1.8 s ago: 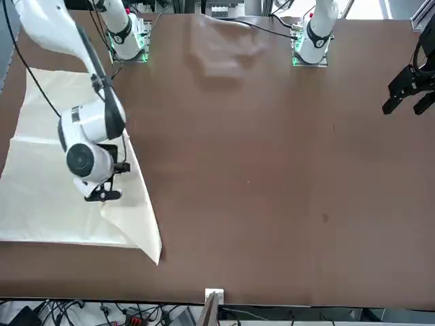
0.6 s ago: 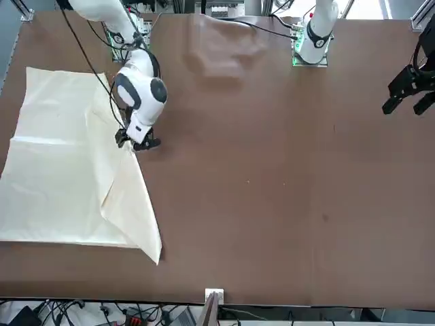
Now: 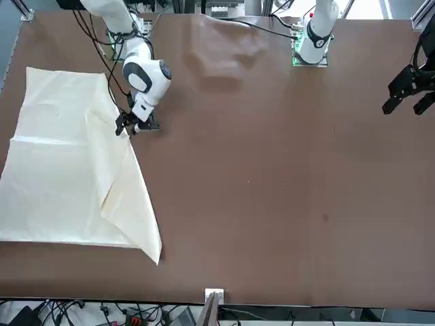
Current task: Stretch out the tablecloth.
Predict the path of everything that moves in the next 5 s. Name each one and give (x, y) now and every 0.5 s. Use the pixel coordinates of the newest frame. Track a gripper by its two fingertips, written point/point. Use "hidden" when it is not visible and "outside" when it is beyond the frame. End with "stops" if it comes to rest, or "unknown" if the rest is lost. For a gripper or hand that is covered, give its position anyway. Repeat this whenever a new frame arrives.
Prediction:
left gripper: (118, 134)/(134, 134) (117, 134)/(133, 133) (118, 136)/(133, 135) (120, 137)/(130, 137) (121, 138)/(127, 138) (122, 138)/(126, 138) (122, 138)/(125, 138) (123, 139)/(126, 139) (124, 139)/(127, 139) (125, 139)/(128, 139) (129, 140)/(132, 140)

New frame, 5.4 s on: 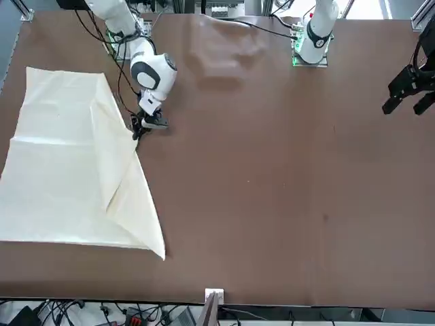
cream tablecloth: (75, 168) (78, 167) (82, 166) (88, 166) (91, 168) (93, 168) (96, 167) (97, 166) (97, 162) stops
left gripper: (134, 139)/(137, 139) (149, 134)/(152, 134) (167, 125)/(170, 126) (181, 117)/(185, 117) (187, 111)/(191, 111) (189, 106)/(193, 106) (191, 99)/(195, 99) (192, 92)/(196, 93) (203, 83)/(208, 84) (205, 79)/(211, 79) (198, 88)/(214, 89)

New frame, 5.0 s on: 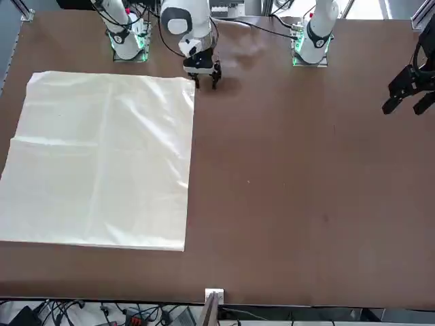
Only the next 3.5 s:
left gripper: (198, 88)/(214, 89) (187, 113)/(206, 116) (154, 143)/(175, 144) (122, 156)/(143, 158) (89, 170)/(111, 172) (58, 160)/(76, 164) (37, 129)/(48, 133) (31, 115)/(38, 118)

